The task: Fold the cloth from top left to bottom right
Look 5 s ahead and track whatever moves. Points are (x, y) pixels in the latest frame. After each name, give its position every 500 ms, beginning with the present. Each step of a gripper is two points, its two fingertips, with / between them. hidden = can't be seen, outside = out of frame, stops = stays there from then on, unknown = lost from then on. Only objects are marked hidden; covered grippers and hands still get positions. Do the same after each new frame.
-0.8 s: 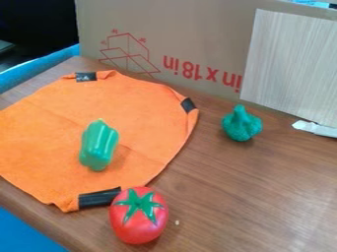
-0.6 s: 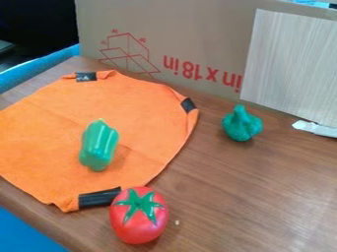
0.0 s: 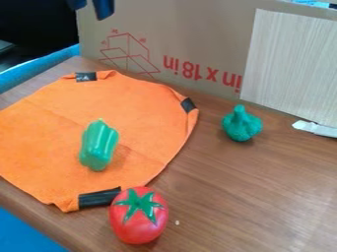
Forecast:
orange cloth: (93, 135) (93, 135) (93, 135) (93, 135) (93, 135) (93, 135) (93, 135) (93, 134) (93, 134) (93, 127) (94, 119)
green toy bell pepper: (98, 146) (98, 146) (98, 146) (98, 146) (98, 146) (98, 146) (98, 146) (98, 146) (97, 146) (90, 147) (88, 147)
black robot gripper: (106, 17)/(78, 8) (86, 29)/(67, 20) (55, 40)/(48, 31) (53, 54)/(49, 45) (75, 77)/(72, 68) (80, 78)/(77, 69) (85, 79)/(82, 70) (87, 80)/(84, 73) (85, 81)/(84, 76) (84, 60)/(82, 56) (81, 48)/(77, 45)

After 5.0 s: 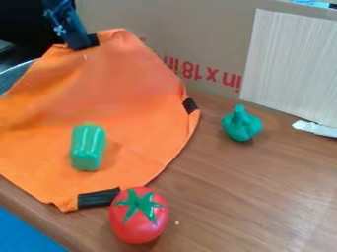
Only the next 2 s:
orange cloth: (94, 119) (94, 133) (93, 140) (93, 149) (94, 159)
black robot gripper: (81, 48)/(77, 45) (80, 81)/(76, 77) (86, 99)/(81, 94) (86, 112)/(80, 107) (83, 123)/(74, 115)

